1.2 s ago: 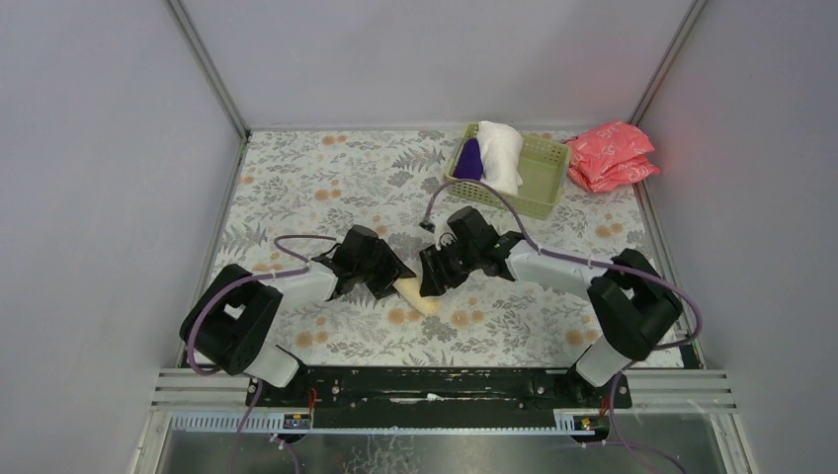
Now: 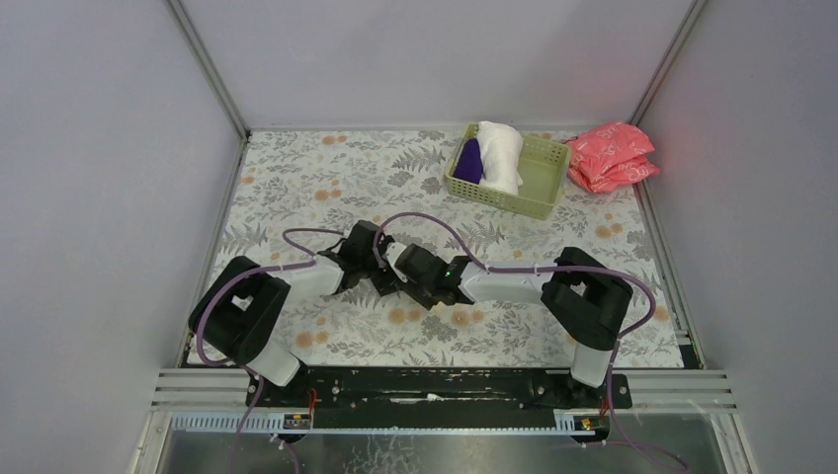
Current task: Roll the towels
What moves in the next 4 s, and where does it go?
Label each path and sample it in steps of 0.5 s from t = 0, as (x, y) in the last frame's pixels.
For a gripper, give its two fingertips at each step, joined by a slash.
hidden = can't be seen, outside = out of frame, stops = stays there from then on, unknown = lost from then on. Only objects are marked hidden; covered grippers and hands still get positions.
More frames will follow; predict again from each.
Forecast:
beige rolled towel: hidden hidden (495, 208) (531, 176) stops
robot's left gripper: (405, 285)/(419, 272) (359, 266)/(383, 245) (281, 231)/(319, 210) (273, 243)/(312, 224) (271, 245)/(310, 226) (270, 247)/(308, 227) (272, 247)/(310, 227) (272, 239)/(310, 220) (260, 245)/(297, 228)
robot's right gripper: (422, 297)/(427, 289) (441, 288)/(445, 284) (508, 189)/(515, 187) (543, 169)/(549, 168) (524, 182)/(530, 182) (520, 178)/(537, 179) (523, 173)/(548, 175) (550, 172)/(590, 178) (568, 228)/(608, 232)

